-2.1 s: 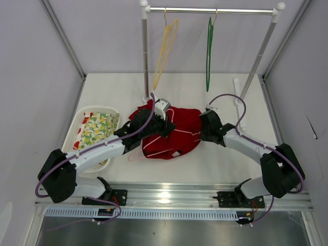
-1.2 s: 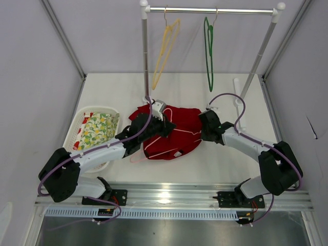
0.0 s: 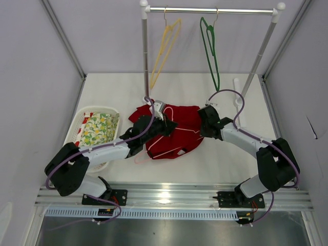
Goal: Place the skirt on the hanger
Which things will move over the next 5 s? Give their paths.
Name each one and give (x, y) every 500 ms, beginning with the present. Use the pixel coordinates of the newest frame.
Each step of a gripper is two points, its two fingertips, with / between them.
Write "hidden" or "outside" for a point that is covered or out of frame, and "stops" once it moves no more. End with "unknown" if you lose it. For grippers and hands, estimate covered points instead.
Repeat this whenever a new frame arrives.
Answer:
pink hanger: (170, 138) (171, 139) (172, 141) (173, 143) stops
robot's left gripper: (177, 123)/(177, 123) (180, 125)/(180, 125) (181, 127)/(181, 127) (182, 130)/(182, 130) (182, 133)/(182, 133) (181, 133)/(181, 133) (182, 131)/(182, 131) (181, 130)/(181, 130) (179, 127)/(179, 127) stops
robot's right gripper: (204, 133)/(204, 133) (204, 133)/(204, 133) (204, 133)/(204, 133) (205, 133)/(205, 133) (205, 133)/(205, 133) (206, 135)/(206, 135) (208, 134)/(208, 134) (209, 135)/(209, 135) (211, 136)/(211, 136) stops

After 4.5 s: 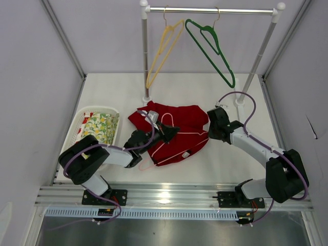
robot's right gripper: (213, 135)/(213, 135) (212, 135)/(213, 135) (213, 133)/(220, 135) (216, 132)/(221, 135) (213, 132)/(218, 135) (213, 134)/(216, 136) (213, 135)/(216, 137) (212, 136)/(214, 137) (212, 137)/(213, 138) stops

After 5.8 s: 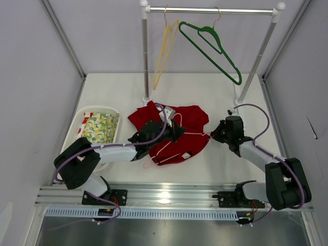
red skirt: (170, 133) (171, 132) (171, 131) (172, 130) (173, 130) (174, 135) (176, 144) (175, 149) stops
pink hanger: (179, 141) (181, 140) (182, 138) (183, 132) (182, 124) (180, 116) (181, 111) (179, 112) (181, 114) (185, 112) (189, 115)
robot's left gripper: (186, 129)/(186, 129) (188, 129)/(188, 129) (190, 126)/(190, 126) (191, 119)/(191, 119) (192, 110)/(192, 110) (189, 97)/(189, 97) (189, 90)/(189, 90) (185, 98)/(185, 98) (188, 105)/(188, 105) (195, 100)/(195, 100) (197, 101)/(197, 101)
robot's right gripper: (211, 134)/(211, 134) (209, 135)/(209, 135) (210, 133)/(210, 133) (211, 123)/(211, 123) (213, 115)/(213, 115) (218, 107)/(218, 107) (216, 106)/(223, 105) (204, 114)/(214, 102) (186, 112)/(193, 97) (182, 118)/(186, 104) (187, 109)/(187, 109)

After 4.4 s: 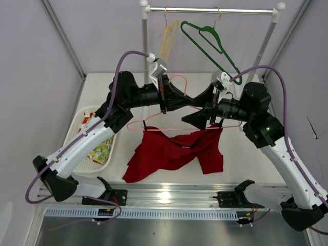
red skirt: (175, 151) (173, 151) (178, 152) (196, 151) (227, 149) (230, 150) (230, 146) (235, 125) (246, 93) (241, 87) (232, 91)
pink hanger: (184, 111) (187, 114) (195, 117) (217, 117) (246, 114) (254, 116) (259, 111) (271, 86) (278, 54) (269, 45) (257, 45)
robot's left gripper: (193, 100)/(193, 100) (196, 100)/(196, 100) (197, 91)/(198, 97) (185, 71)/(191, 78) (182, 68)/(189, 73) (180, 68)/(187, 72) (180, 67)/(187, 72) (174, 67)/(181, 72) (167, 70)/(174, 76) (164, 73)/(171, 78) (161, 74)/(168, 80)
robot's right gripper: (182, 118)/(187, 103) (186, 109)/(186, 109) (195, 111)/(195, 111) (218, 109)/(218, 109) (246, 101)/(246, 101) (255, 106)/(255, 106) (259, 103)/(259, 103) (266, 75)/(266, 75) (279, 40)/(279, 40) (263, 30)/(263, 30) (259, 36)/(259, 36)

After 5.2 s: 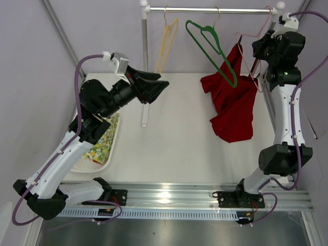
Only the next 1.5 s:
robot's left gripper: (160, 75)/(168, 81) (158, 76)/(166, 82) (154, 85)/(162, 90) (147, 103)/(156, 107)
robot's right gripper: (255, 43)/(255, 43) (251, 39)/(270, 44) (234, 71)/(254, 76) (198, 114)/(217, 114)

